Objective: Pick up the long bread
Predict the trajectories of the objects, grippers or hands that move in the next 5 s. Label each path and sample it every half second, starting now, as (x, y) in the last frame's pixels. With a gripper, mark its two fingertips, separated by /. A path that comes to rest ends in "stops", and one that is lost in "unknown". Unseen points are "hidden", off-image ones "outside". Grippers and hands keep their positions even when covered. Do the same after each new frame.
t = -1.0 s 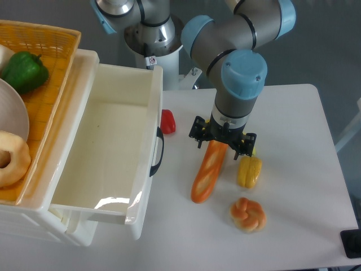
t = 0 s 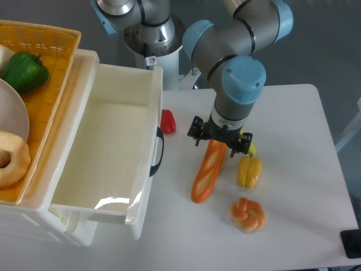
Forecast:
long orange baguette bread: (211, 169) (211, 169) (211, 169) (211, 169) (211, 169) (211, 169) (211, 169) (210, 169) (209, 170) (213, 173) (218, 174)
gripper: (231, 154)/(199, 143) (220, 153)/(190, 144) (217, 154)/(189, 142) (222, 159)/(195, 147) (226, 159)/(200, 146) (227, 160)/(201, 147) (225, 159)/(200, 147) (225, 159)/(200, 147) (217, 158)/(211, 155) (217, 158)/(217, 158) (224, 157)/(224, 157)

